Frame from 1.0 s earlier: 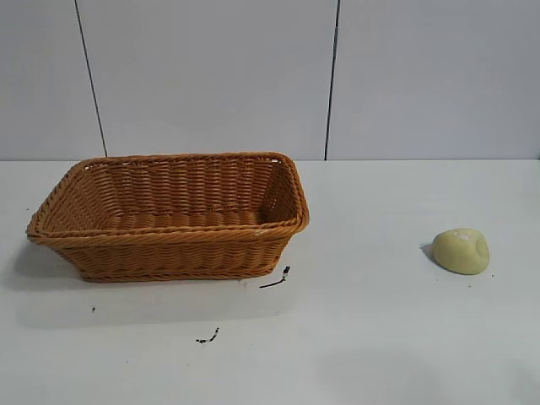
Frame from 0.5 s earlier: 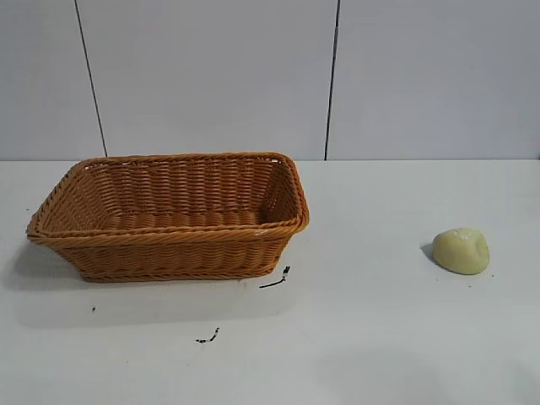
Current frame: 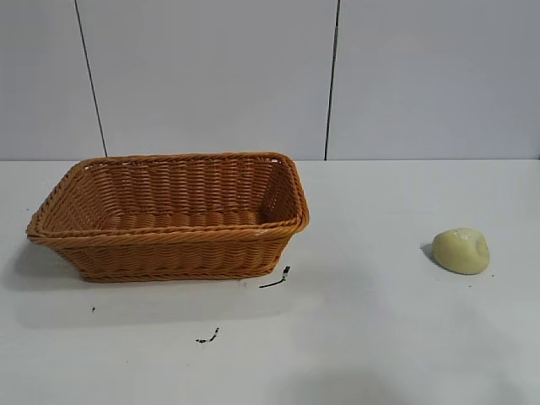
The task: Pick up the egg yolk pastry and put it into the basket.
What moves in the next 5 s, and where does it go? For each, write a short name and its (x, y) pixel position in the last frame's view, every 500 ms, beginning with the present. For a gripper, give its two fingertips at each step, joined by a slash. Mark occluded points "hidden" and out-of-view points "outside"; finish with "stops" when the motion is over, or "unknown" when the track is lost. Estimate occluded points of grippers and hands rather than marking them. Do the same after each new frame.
pale yellow egg yolk pastry: (461, 251) (461, 251) (461, 251) (461, 251) (461, 251) (461, 251) (464, 251) (468, 219) (476, 112) (381, 72) (244, 87)
black robot gripper: outside outside (505, 164)/(538, 154) (456, 188)/(537, 179) (435, 229)/(510, 217) (426, 259)/(499, 248) (443, 261)/(488, 250) (457, 230)/(489, 215) (464, 124)/(500, 104) (370, 84)/(403, 61) (235, 101)/(267, 74)

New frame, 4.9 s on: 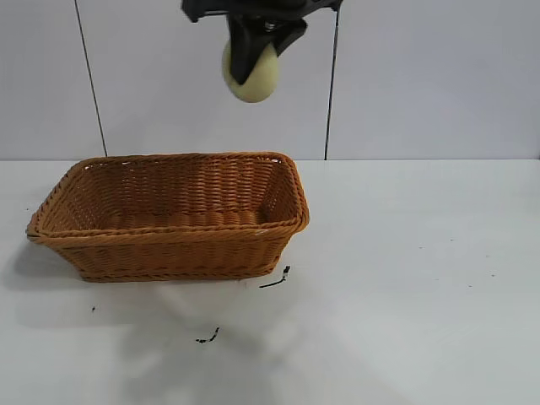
pale yellow egg yolk pastry: (251, 71) (212, 174) (198, 217) (197, 222) stops
black robot gripper: (240, 84)/(273, 57) (205, 186)/(231, 164) (173, 222)/(229, 196) (165, 160)/(236, 140) (283, 121)/(350, 111) (385, 97)/(433, 90) (466, 71)/(493, 65) outside outside outside outside

